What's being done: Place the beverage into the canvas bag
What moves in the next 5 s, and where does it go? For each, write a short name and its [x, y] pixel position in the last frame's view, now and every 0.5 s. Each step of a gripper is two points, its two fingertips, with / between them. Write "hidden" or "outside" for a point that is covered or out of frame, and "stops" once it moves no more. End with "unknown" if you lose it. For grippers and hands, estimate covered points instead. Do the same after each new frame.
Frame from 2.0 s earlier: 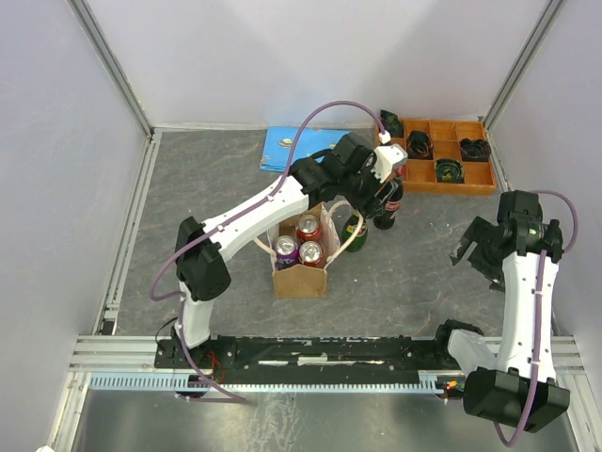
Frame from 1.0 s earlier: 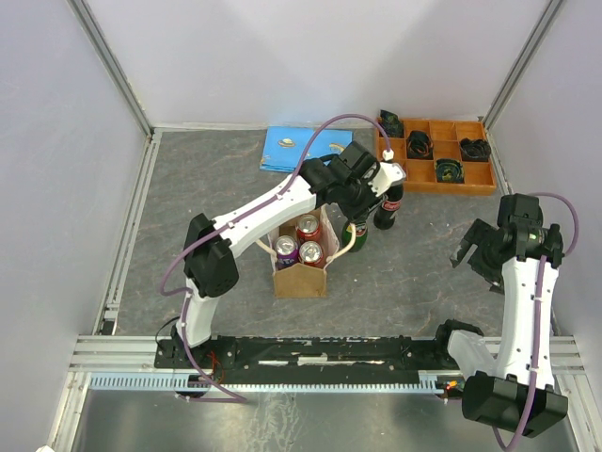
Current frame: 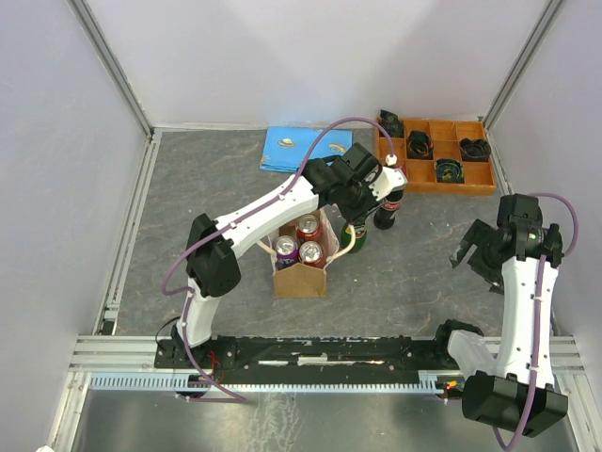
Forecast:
green glass bottle: [357, 229] [355, 220] [351, 197] [335, 179] [320, 171] [307, 168] [298, 173] [293, 185] [288, 198] [286, 203] [283, 209]
robot's left gripper: [359, 212]/[363, 221] [358, 205]/[362, 214] [354, 180]/[359, 188] [337, 160]/[344, 168] [320, 155]/[328, 162] [307, 143]/[316, 149] [298, 143]/[308, 150] [291, 156]/[301, 162] [287, 169]/[296, 176] [285, 190]/[294, 197] [283, 185]/[293, 192]

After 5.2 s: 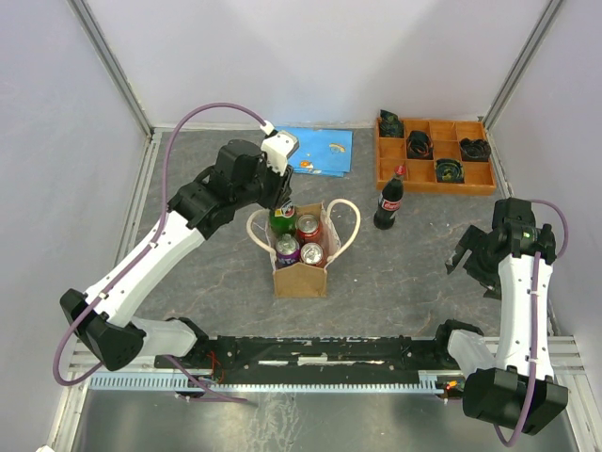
green glass bottle: [282, 211] [282, 208] [283, 207] [283, 215] [283, 221] [285, 224] stops
robot's left gripper: [280, 183]/[289, 190] [279, 180]/[288, 186] [278, 180]/[287, 185] [275, 193]/[284, 199] [276, 203]/[285, 208] [278, 211]/[286, 217] [283, 212]/[291, 218] [276, 203]/[299, 220] [305, 155]/[329, 176] [363, 162]/[382, 184] [379, 172]/[395, 196]

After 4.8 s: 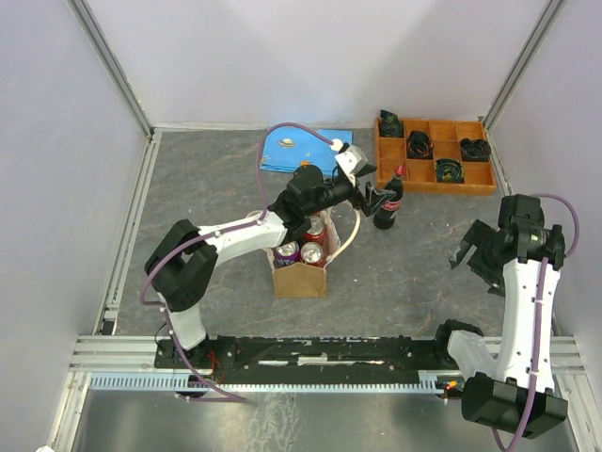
cola bottle with red cap: [389, 200] [389, 200] [389, 200] [389, 200] [389, 200] [386, 199] [379, 190] [357, 159] [309, 175] [285, 224] [286, 224]
robot's left gripper: [377, 167]/[395, 191] [384, 172]/[400, 195] [395, 174]/[411, 193] [399, 169]/[410, 182] [402, 172]/[408, 178] [400, 170]/[406, 177] [394, 159]/[400, 166] [365, 120]/[372, 127] [313, 134]/[321, 142] [292, 185]/[299, 193] [287, 195]/[294, 203]

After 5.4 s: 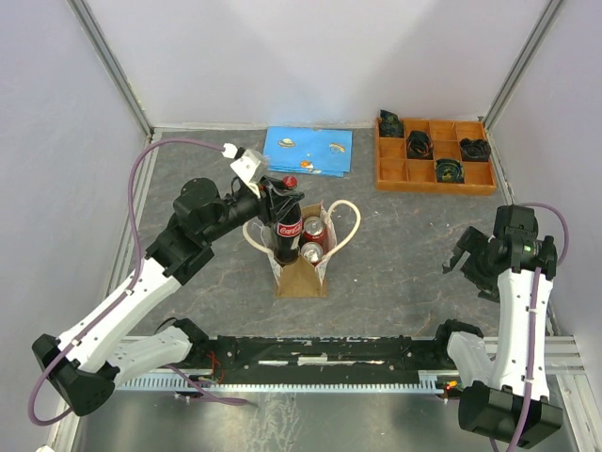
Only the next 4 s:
cola bottle with red cap: [288, 223] [291, 221] [287, 229] [282, 241] [284, 249] [286, 256] [285, 262] stops
robot's left gripper: [296, 185]/[303, 192] [298, 176]/[306, 183] [297, 191]/[304, 198] [284, 204]/[290, 212] [289, 217]/[295, 224] [291, 229]/[297, 236] [290, 241]/[296, 249] [287, 234]/[301, 258] [267, 198]/[292, 223]

